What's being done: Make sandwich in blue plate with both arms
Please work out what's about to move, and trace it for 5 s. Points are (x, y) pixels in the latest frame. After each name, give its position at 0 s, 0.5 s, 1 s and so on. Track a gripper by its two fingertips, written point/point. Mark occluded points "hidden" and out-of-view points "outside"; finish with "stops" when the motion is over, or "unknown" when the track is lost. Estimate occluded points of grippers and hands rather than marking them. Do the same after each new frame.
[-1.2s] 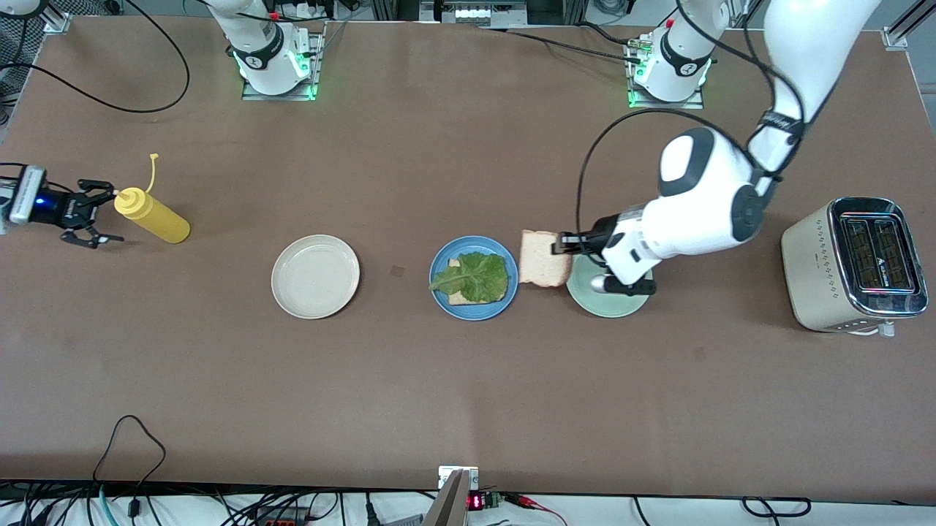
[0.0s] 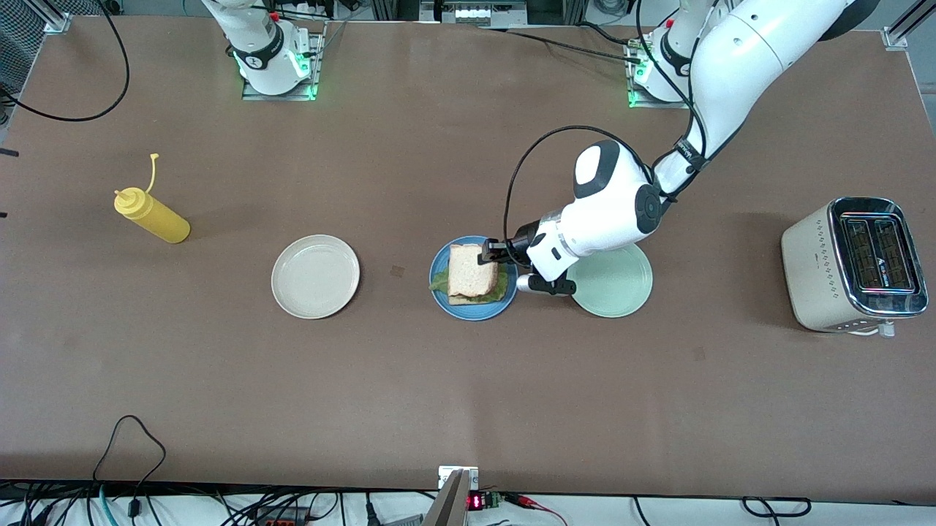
slice of bread: (472, 270) (472, 269) (475, 273) (480, 279) (483, 283) stops
robot's left gripper: (477, 262)/(480, 262) (475, 261)/(478, 261) (480, 265)/(484, 266) (489, 274)/(492, 274) (494, 278)/(504, 280) (492, 279)/(520, 282) (506, 279)/(536, 284) (574, 288)/(610, 294) (677, 298)/(721, 303) (760, 296)/(814, 297) (803, 244)/(863, 241)
robot's right gripper: (11, 215)/(22, 159) (84, 185)/(107, 125) (133, 200)/(181, 163) (120, 203)/(173, 184) (96, 211)/(153, 199) (84, 210)/(143, 200) (84, 209)/(143, 203) (70, 207)/(129, 203) (73, 207)/(132, 203) stops

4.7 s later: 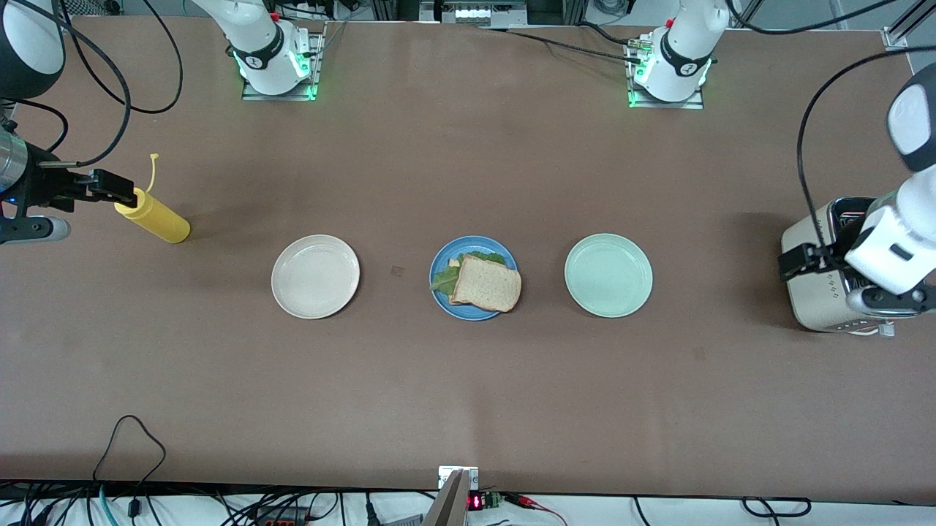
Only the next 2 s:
robot's left gripper: (782, 278)/(839, 277) (806, 242)/(865, 239) (794, 231)/(852, 230) (783, 196)/(841, 194) (782, 190)/(839, 188)

